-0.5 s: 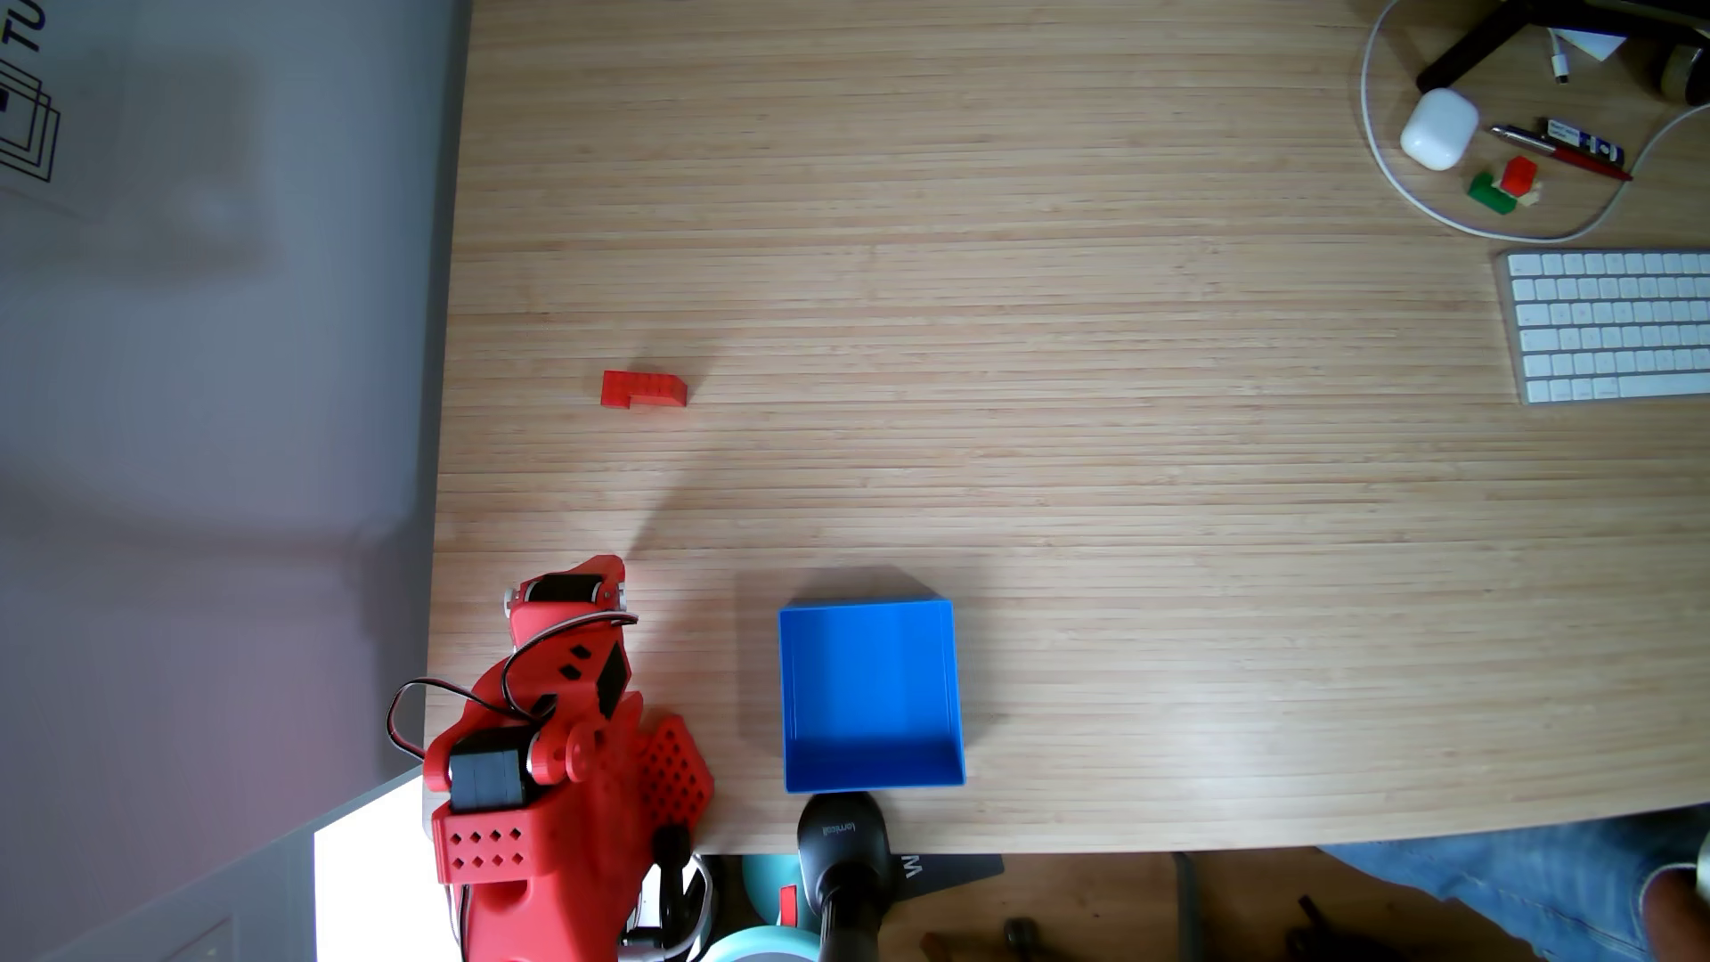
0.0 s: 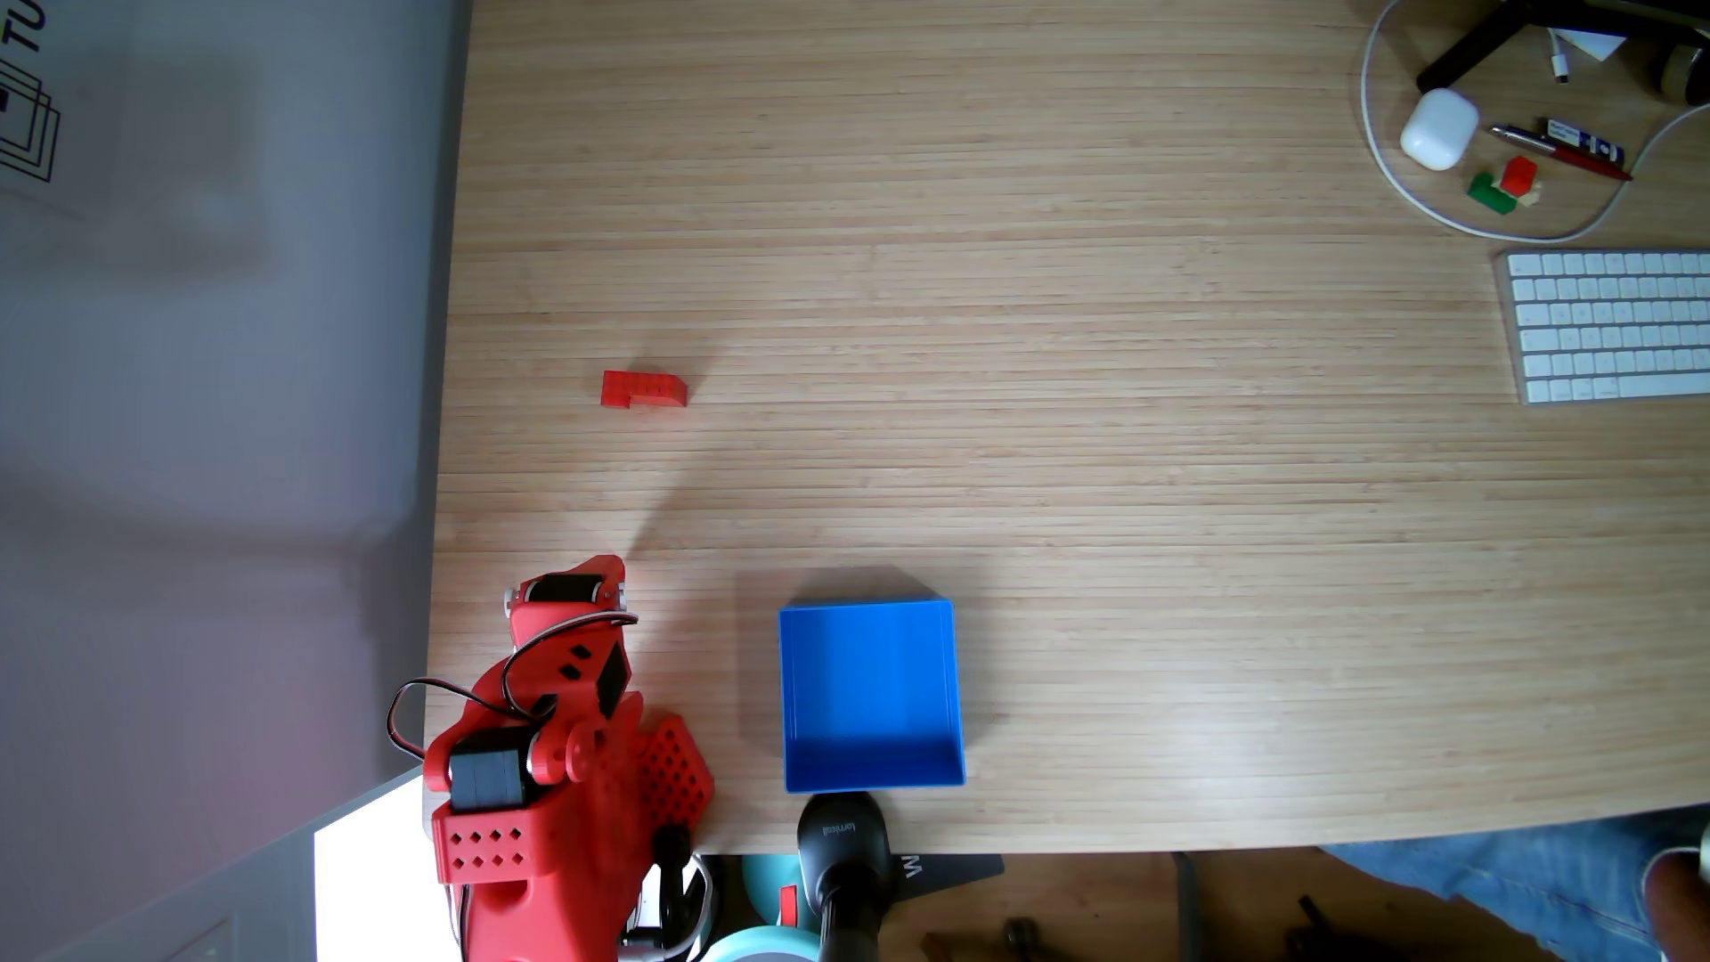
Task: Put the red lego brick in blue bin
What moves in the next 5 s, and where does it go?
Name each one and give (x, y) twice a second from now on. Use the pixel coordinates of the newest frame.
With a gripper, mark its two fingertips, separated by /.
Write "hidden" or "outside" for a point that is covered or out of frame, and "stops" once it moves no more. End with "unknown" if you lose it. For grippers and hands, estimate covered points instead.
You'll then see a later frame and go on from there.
red robot gripper: (612, 556)/(620, 567) (612, 536)/(620, 567) (612, 516)/(620, 567) (615, 524)/(620, 567) (615, 556)/(623, 567) (593, 532)/(598, 545) (585, 494)/(590, 516) (598, 436)/(598, 481) (636, 385)/(633, 441) (640, 370)/(635, 428) (638, 367)/(633, 415)

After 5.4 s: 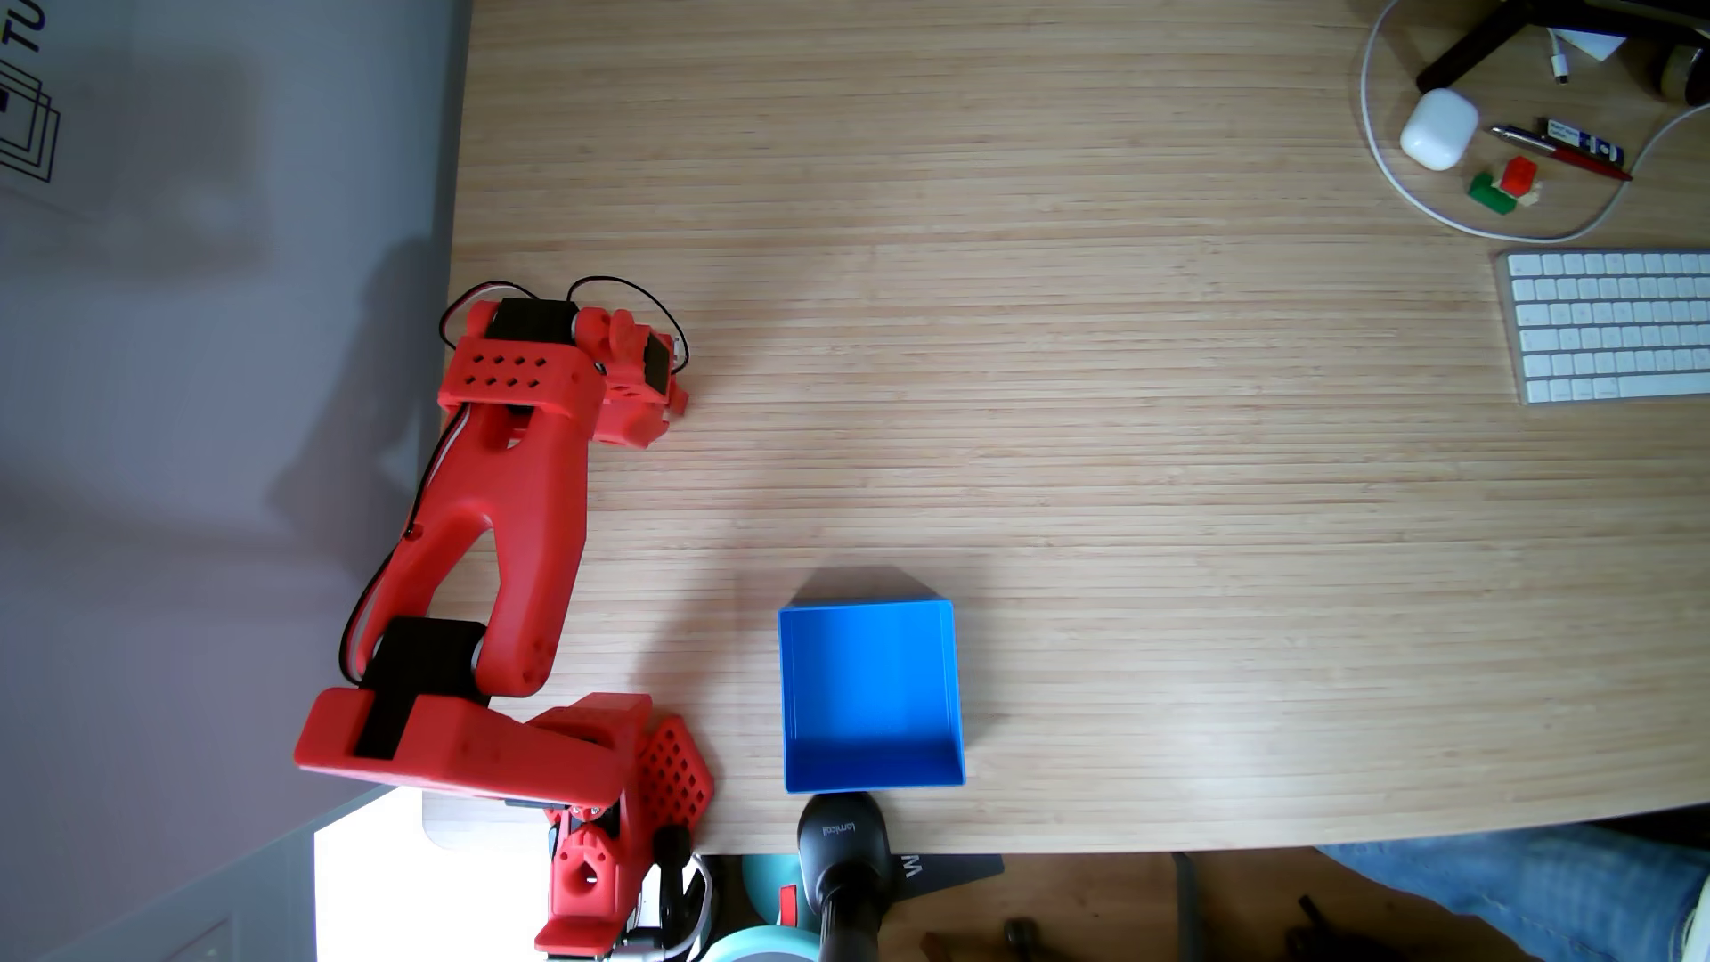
red lego brick: (644, 393) (644, 384) hidden hidden (943, 587) (978, 668) (929, 704) (886, 697) (867, 680) (854, 673) (852, 671)
red robot gripper: (647, 379)/(644, 409) (647, 371)/(644, 400) (714, 396)/(708, 426) (833, 462)/(821, 491) (962, 580)/(943, 608) (997, 663)/(974, 689) (947, 699)/(925, 725) (905, 692)/(883, 719) (886, 673)/(865, 700) (881, 663)/(855, 700) (860, 620)/(832, 662)

